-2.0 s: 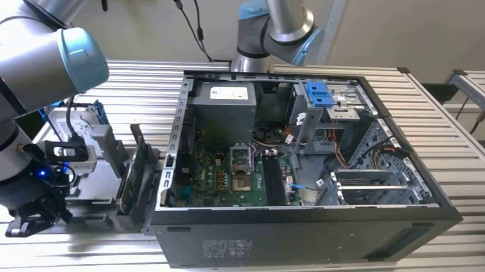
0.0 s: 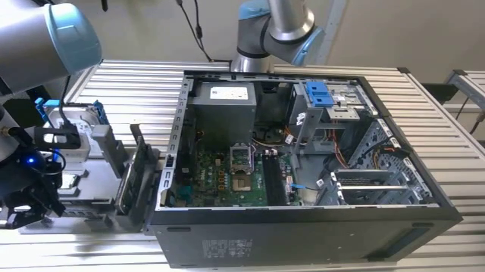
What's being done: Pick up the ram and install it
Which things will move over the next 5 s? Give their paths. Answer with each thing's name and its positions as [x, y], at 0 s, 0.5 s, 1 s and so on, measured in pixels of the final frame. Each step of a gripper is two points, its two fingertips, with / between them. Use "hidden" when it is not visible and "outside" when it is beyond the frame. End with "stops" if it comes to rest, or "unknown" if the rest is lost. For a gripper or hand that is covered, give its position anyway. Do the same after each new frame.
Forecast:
RAM stick: [58, 212] [56, 211] [55, 210] [53, 208] [51, 206] [49, 205] [48, 203] [47, 202] [45, 201] [44, 198] [43, 197]
gripper: [59, 213]/[58, 215] [58, 212]/[57, 214] [57, 210]/[56, 213] [55, 209]/[54, 211] [54, 207]/[53, 210] [52, 206]/[51, 208] [51, 205]/[50, 207] [50, 203]/[48, 206] [48, 202]/[47, 204] [46, 200]/[45, 202] [44, 198]/[43, 200]

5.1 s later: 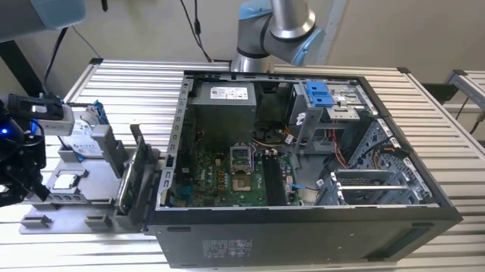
RAM stick: [42, 196] [41, 195] [40, 194] [39, 192] [38, 191] [36, 189] [34, 188] [33, 186] [31, 185] [30, 183] [28, 182]
gripper: [44, 197]/[42, 200] [42, 195]/[40, 198] [40, 194]/[39, 196] [39, 192]/[37, 195] [37, 191]/[36, 193] [36, 190]/[34, 192] [34, 188]/[33, 191] [33, 187]/[31, 189] [31, 185]/[30, 188] stops

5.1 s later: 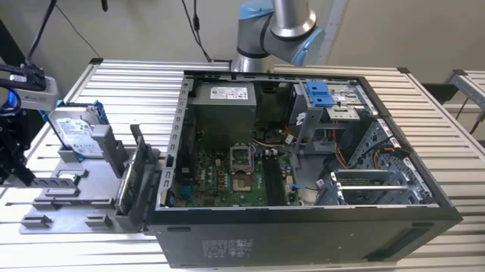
RAM stick: [27, 181] [26, 179] [24, 177] [22, 175] [20, 173] [18, 171] [16, 169] [14, 166] [12, 164] [10, 161] [8, 159]
gripper: [28, 182]/[27, 185] [26, 180]/[24, 182] [23, 177]/[21, 179] [21, 175]/[19, 177] [19, 173]/[18, 176] [17, 171]/[15, 174] [15, 169]/[13, 172] [12, 167]/[11, 169] [10, 164]/[8, 167] [8, 162]/[6, 164] [6, 160]/[4, 162]

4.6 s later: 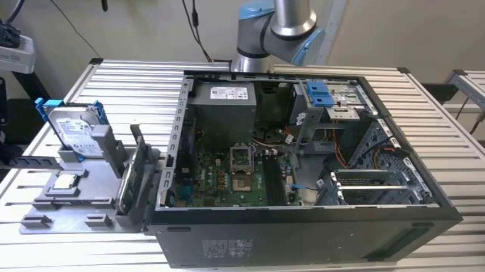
RAM stick: [9, 161] [7, 159] [6, 157] [4, 155] [2, 153] [1, 151] [0, 148] [0, 147] [0, 144] [0, 140] [0, 135]
gripper: [7, 161]/[5, 164] [5, 159]/[3, 162] [3, 157]/[1, 160] [1, 155]/outside outside outside outside outside outside outside outside

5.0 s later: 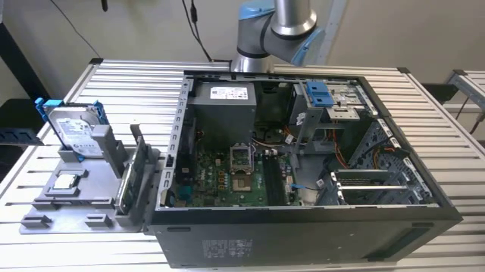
RAM stick: [0, 135] [0, 130] [0, 129] [0, 128] [0, 128] [0, 128] [0, 128] [0, 128] [1, 128] [9, 128] [16, 128]
gripper: outside outside outside outside outside outside outside outside [1, 128]/outside [10, 128]/[8, 131] [19, 128]/[17, 131]

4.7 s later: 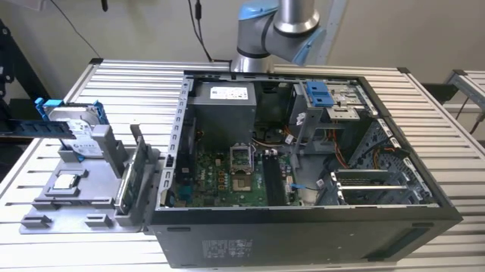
RAM stick: [11, 128] [20, 128] [28, 128] [36, 128] [45, 128] [54, 128] [63, 128] [71, 128] [80, 128] [88, 128] [97, 128]
gripper: [13, 128]/[11, 131] [23, 128]/[20, 131] [32, 128]/[30, 130] [41, 128]/[39, 130] [49, 128]/[47, 130] [58, 128]/[56, 130] [67, 128]/[66, 130] [76, 127]/[74, 130] [84, 127]/[83, 130] [93, 127]/[91, 130] [101, 127]/[100, 130]

